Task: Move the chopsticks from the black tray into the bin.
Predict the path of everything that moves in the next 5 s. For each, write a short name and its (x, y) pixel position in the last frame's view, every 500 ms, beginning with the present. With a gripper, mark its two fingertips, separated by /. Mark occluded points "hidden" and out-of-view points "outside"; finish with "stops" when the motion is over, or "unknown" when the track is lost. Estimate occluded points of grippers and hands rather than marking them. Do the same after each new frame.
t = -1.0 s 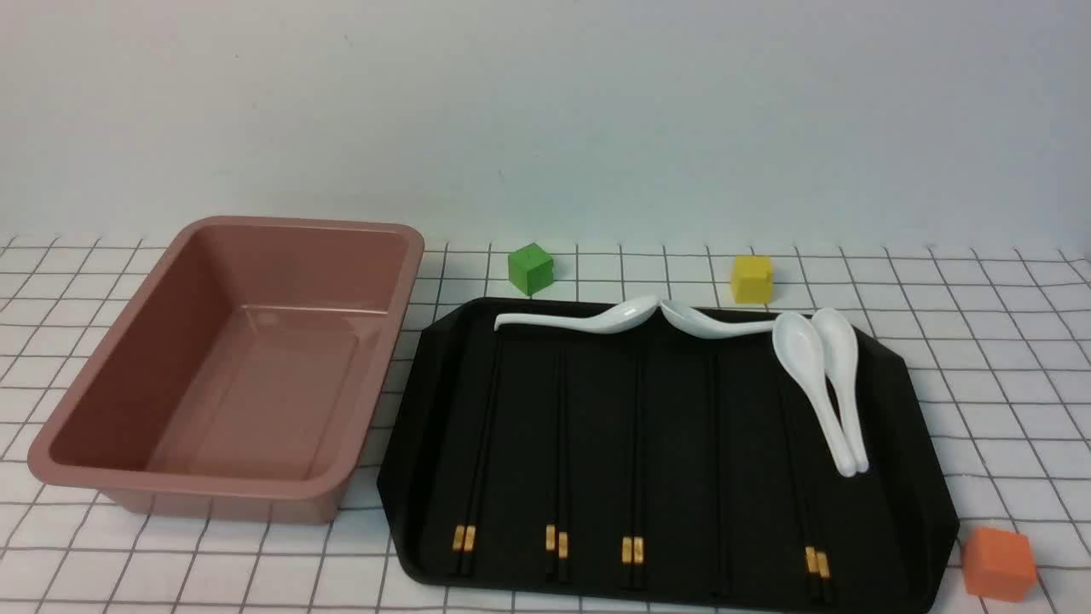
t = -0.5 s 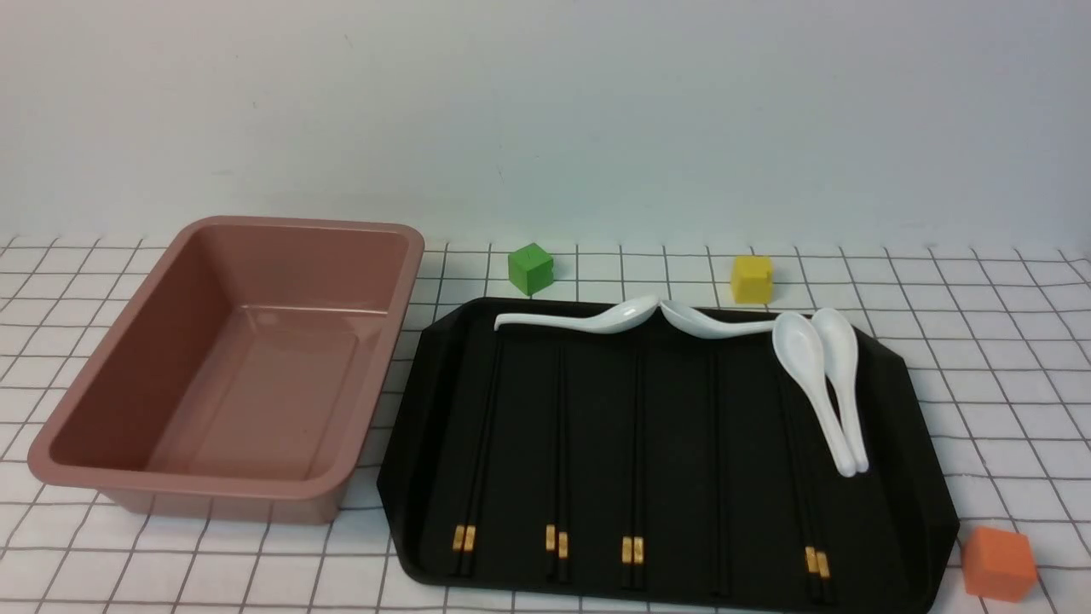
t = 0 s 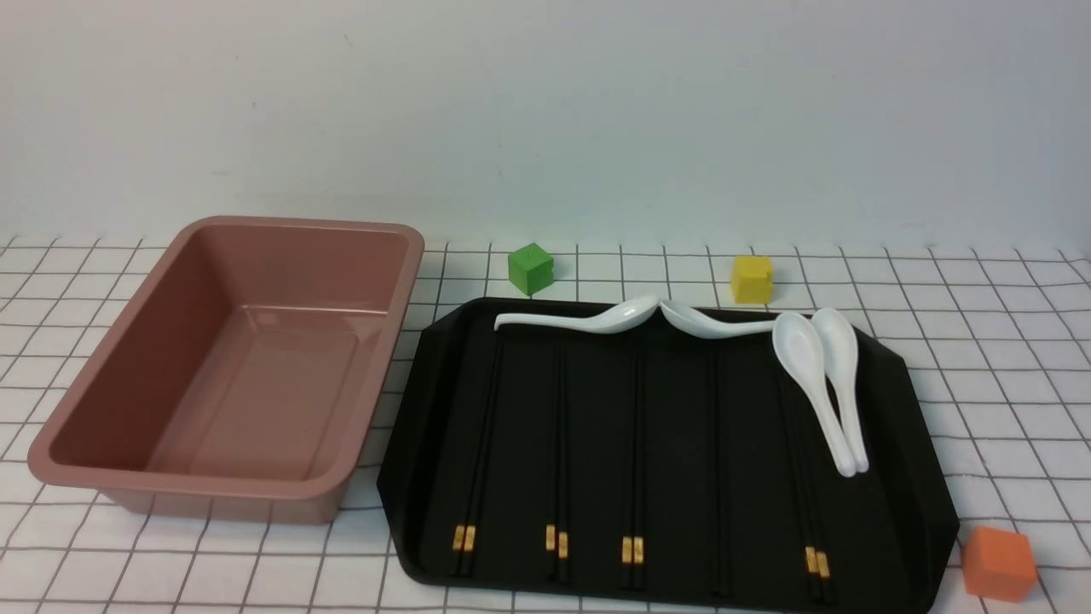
black chopstick with gold band: (477, 450) (477, 450) (477, 450) (477, 450) (477, 450) (477, 450) (477, 450) (477, 450) (477, 450) (374, 388) (246, 311)
black chopstick with gold band: (486, 450) (486, 450) (486, 450) (486, 450) (486, 450) (486, 450) (486, 450) (486, 450) (486, 450) (384, 388) (256, 311)
pink plastic bin: (237, 367) (237, 367) (237, 367) (237, 367) (237, 366) (236, 363) (261, 349) (249, 358) (240, 362) stops
robot's left gripper: outside outside outside/(105, 591) outside (437, 524)/(441, 523) (457, 472)/(495, 470) (450, 480)/(487, 481) (466, 434)/(504, 434) (449, 467)/(486, 472) (475, 472)/(489, 473) (225, 295)/(243, 292)

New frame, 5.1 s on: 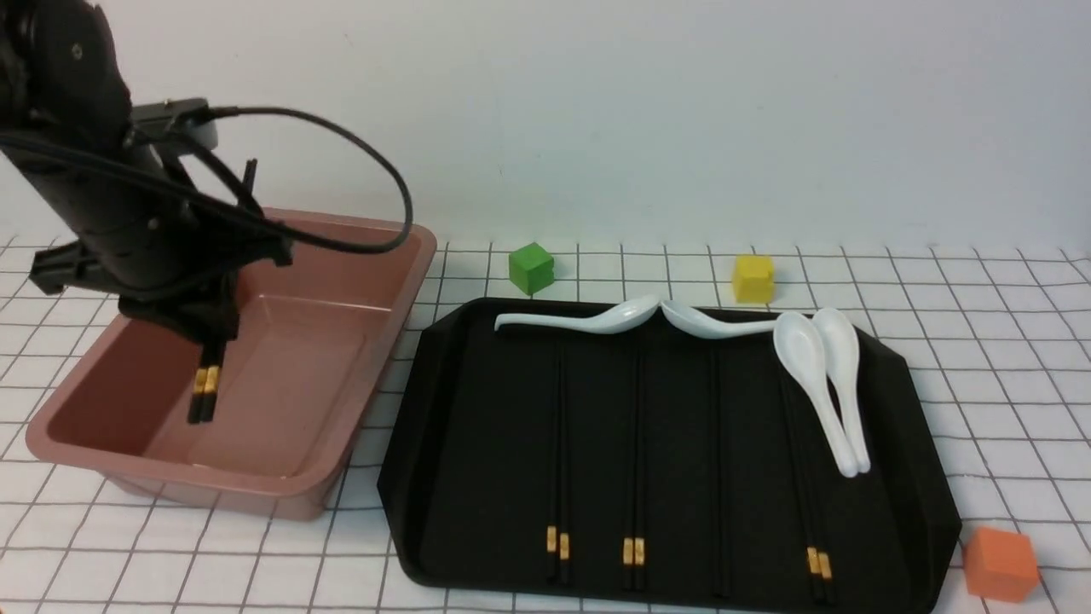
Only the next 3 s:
black chopstick with gold band: (220, 295) (277, 391) (256, 404) stops
black chopstick with gold band: (230, 295) (288, 391) (268, 404) stops
robot's left gripper: (217, 314)/(234, 312) (249, 388)/(284, 384) (146, 329)/(146, 329) (4, 500)/(4, 500) outside outside outside

